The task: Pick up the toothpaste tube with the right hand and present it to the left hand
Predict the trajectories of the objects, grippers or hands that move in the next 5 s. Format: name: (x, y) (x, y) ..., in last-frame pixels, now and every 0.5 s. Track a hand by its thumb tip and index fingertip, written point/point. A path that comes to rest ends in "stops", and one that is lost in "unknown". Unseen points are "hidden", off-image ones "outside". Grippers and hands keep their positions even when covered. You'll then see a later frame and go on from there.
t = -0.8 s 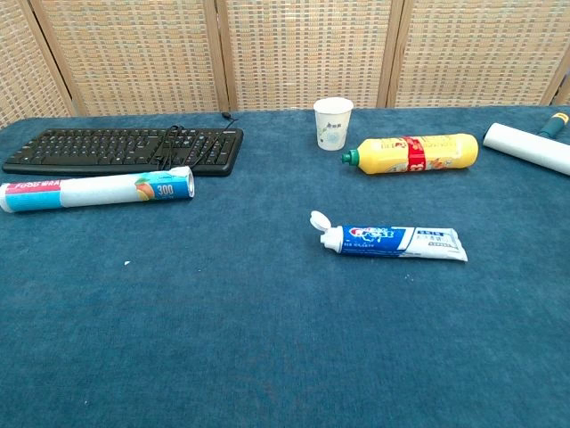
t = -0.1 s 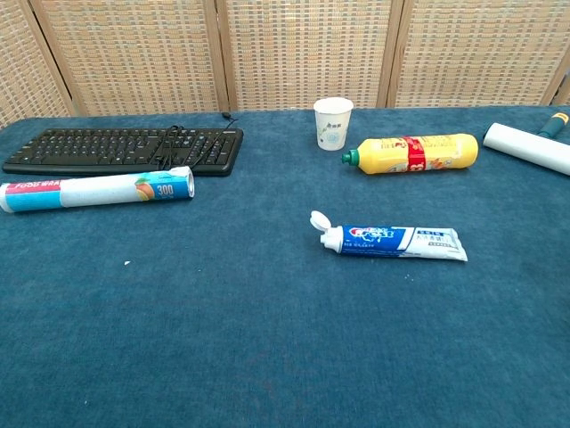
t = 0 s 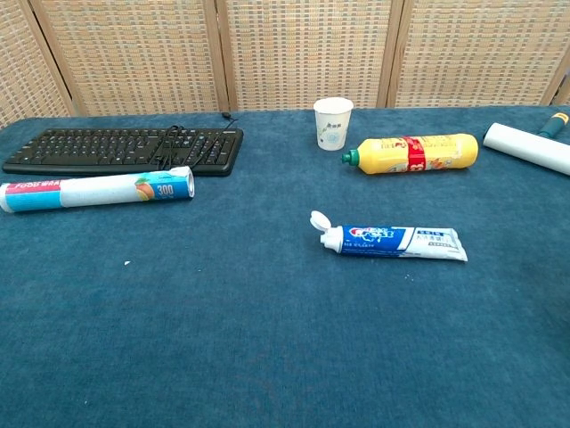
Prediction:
blue and white toothpaste tube: (392, 242) (392, 242) (392, 242) (392, 241) (386, 224) (360, 185) (310, 152) (258, 145) (247, 147) (250, 139) (252, 124)
left robot hand: outside outside outside outside outside outside outside outside (199, 1)/(213, 7) (215, 7)/(224, 23) (190, 9)/(205, 27)
right robot hand: outside (484, 238)/(432, 176) (432, 255)/(392, 204) (415, 256)/(385, 221) (412, 237)/(386, 207) (387, 197)/(360, 167) (336, 161)/(310, 133) (284, 154)/(260, 126) (271, 158)/(249, 128) (276, 149)/(253, 119) (283, 135)/(258, 105)

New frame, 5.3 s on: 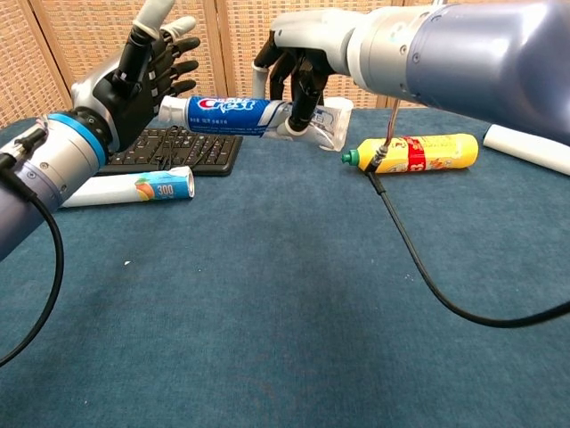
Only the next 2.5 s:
blue and white toothpaste tube: (251, 119) (235, 118) (250, 118) (265, 118) (276, 116) (305, 151)
left robot hand: (166, 0)/(191, 22) (166, 0)/(191, 29) (170, 0)/(197, 28) (189, 0)/(212, 26) (183, 1)/(206, 31) (105, 34)/(117, 25)
right robot hand: (283, 129)/(258, 98) (268, 126)/(244, 96) (274, 127)/(248, 96) (282, 127)/(253, 95) (296, 124)/(264, 91) (324, 158)/(294, 128)

